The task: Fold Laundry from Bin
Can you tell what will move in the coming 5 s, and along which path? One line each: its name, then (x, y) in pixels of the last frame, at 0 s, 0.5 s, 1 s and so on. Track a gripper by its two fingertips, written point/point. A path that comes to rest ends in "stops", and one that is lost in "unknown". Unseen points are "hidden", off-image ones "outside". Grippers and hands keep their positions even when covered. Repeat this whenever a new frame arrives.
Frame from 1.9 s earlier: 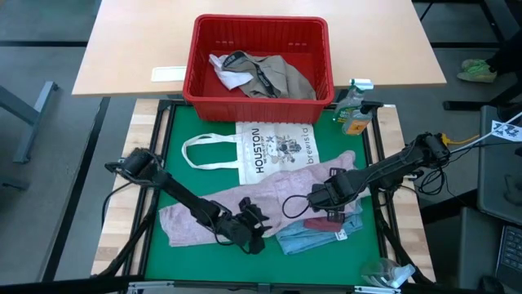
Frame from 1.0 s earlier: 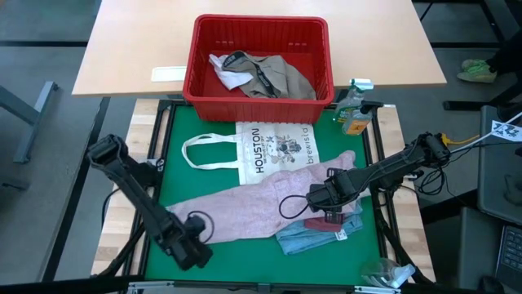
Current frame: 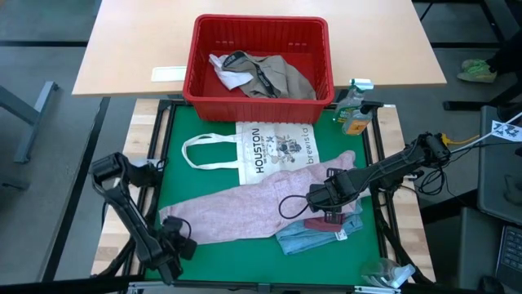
pink towel: (266, 200) (266, 200) (266, 200) (266, 200) (266, 200) (267, 200) (270, 200) (273, 199) (285, 197) (298, 194) (302, 194)
robot's left gripper: (170, 237)/(178, 240) (173, 236)/(180, 239) (167, 235)/(175, 238) (168, 235)/(175, 238) (168, 233)/(175, 237) (176, 235)/(179, 237) (179, 237)/(179, 237) (200, 229)/(200, 229) (234, 220)/(234, 220) (278, 208)/(278, 208) (296, 210)/(296, 210)
robot's right gripper: (328, 203)/(329, 194) (328, 203)/(329, 194) (328, 203)/(329, 194) (328, 203)/(329, 194) (329, 205)/(330, 195) (329, 205)/(330, 196) (330, 205)/(330, 196) (317, 204)/(318, 193) (310, 207)/(311, 196) (314, 194)/(315, 183) (313, 191)/(314, 179)

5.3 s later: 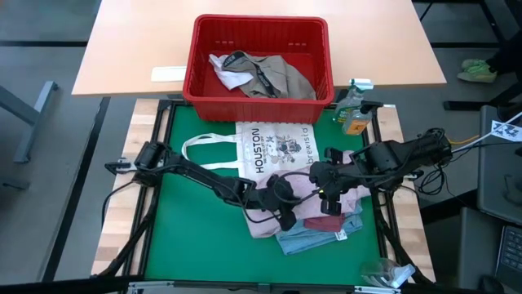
robot's left gripper: (301, 201)/(301, 203) (309, 195)/(311, 203) (297, 182)/(298, 191) (265, 210)/(267, 218) (264, 224)/(265, 231) (265, 229)/(266, 236) (273, 223)/(274, 231) (273, 195)/(276, 203) (274, 174)/(277, 181) (261, 180)/(264, 186) (236, 209)/(241, 214)
robot's right gripper: (313, 191)/(314, 180) (313, 191)/(314, 180) (308, 212)/(307, 200) (288, 224)/(286, 212) (285, 185)/(287, 176) (302, 173)/(304, 164) (303, 196)/(305, 186) (303, 216)/(304, 206) (316, 225)/(317, 216) (315, 225)/(316, 215) (317, 232)/(317, 221)

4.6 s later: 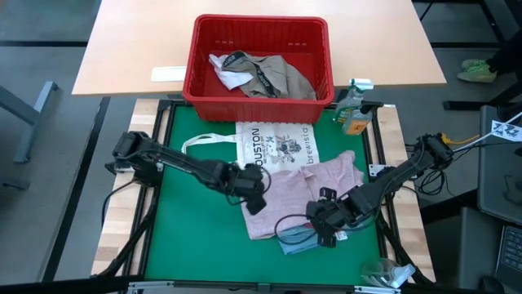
pink towel: (303, 195) (303, 195) (303, 195) (303, 195) (303, 195) (302, 194) (298, 193) (291, 196) (284, 199) stops
robot's left gripper: (254, 186)/(258, 192) (237, 212)/(242, 216) (237, 212)/(243, 217) (241, 209)/(250, 215) (242, 209)/(249, 213) (244, 209)/(245, 209) (242, 203)/(242, 203) (234, 209)/(234, 209) (228, 218)/(228, 218) (230, 216)/(230, 217) (231, 214)/(231, 215)
robot's right gripper: (314, 226)/(315, 216) (316, 231)/(316, 221) (315, 231)/(316, 221) (315, 231)/(316, 221) (315, 231)/(316, 221) (316, 231)/(316, 220) (317, 230)/(317, 220) (319, 228)/(318, 217) (320, 223)/(320, 212) (290, 190)/(293, 179) (277, 187)/(279, 178)

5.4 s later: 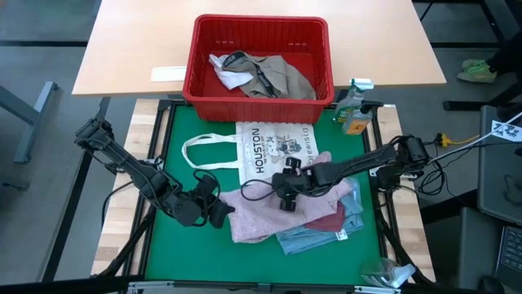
pink towel: (283, 199) (293, 196) (303, 193) (311, 191) (317, 191) stops
robot's left gripper: (234, 209)/(234, 209) (250, 194)/(250, 195) (281, 189)/(281, 189) (306, 186)/(306, 186) (338, 183)/(338, 183) (334, 178)/(334, 178) (334, 176)/(335, 178) (336, 169)/(338, 175) (308, 175)/(309, 182) (280, 169)/(283, 176) (270, 169)/(273, 175)
robot's right gripper: (278, 189)/(279, 180) (288, 176)/(290, 166) (308, 186)/(308, 175) (320, 187)/(320, 176) (331, 178)/(331, 167) (331, 193)/(330, 182) (337, 200)/(338, 190) (344, 198)/(345, 189) (330, 178)/(333, 169) (324, 161)/(329, 153) (330, 160)/(336, 153)

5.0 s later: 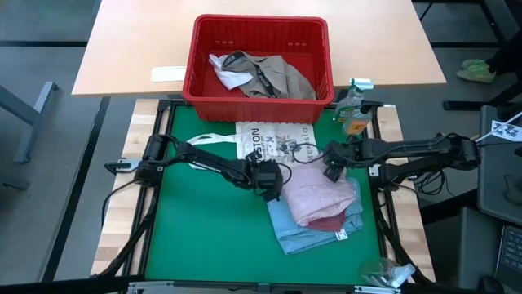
robot's left gripper: (270, 169)/(273, 175) (268, 174)/(270, 180) (302, 208)/(305, 215) (305, 215)/(306, 222) (300, 216)/(302, 223) (305, 223)/(307, 230) (294, 220)/(296, 228) (269, 204)/(271, 211) (250, 196)/(252, 203) (270, 209)/(273, 216) (282, 214)/(287, 219)
robot's right gripper: (330, 160)/(336, 153) (336, 155)/(341, 148) (339, 185)/(341, 177) (343, 207)/(345, 197) (348, 201)/(351, 192) (352, 202)/(356, 194) (352, 200)/(356, 191) (355, 181)/(359, 173) (348, 180)/(353, 175) (340, 185)/(345, 181) (340, 191)/(345, 187)

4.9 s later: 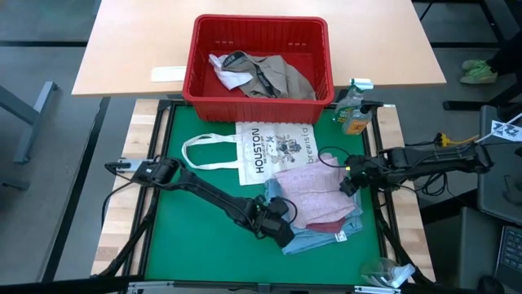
pink towel: (315, 192) (315, 193) (315, 193) (315, 193) (316, 192) (315, 191) (315, 191) (315, 198) (315, 210) stops
robot's left gripper: (281, 216)/(285, 221) (286, 217)/(291, 221) (287, 211)/(292, 216) (285, 199)/(291, 204) (286, 194)/(291, 198) (289, 197)/(290, 197) (290, 193)/(290, 193) (287, 205)/(288, 205) (283, 215)/(284, 216) (281, 215)/(284, 220) (274, 212)/(276, 217)
robot's right gripper: (340, 190)/(345, 187) (341, 193)/(346, 189) (341, 193)/(346, 189) (341, 193)/(346, 189) (342, 196)/(347, 192) (341, 193)/(342, 192) (339, 190)/(340, 190) (343, 197)/(343, 196) (343, 214)/(343, 213) (344, 220)/(345, 218) (350, 217)/(353, 211)

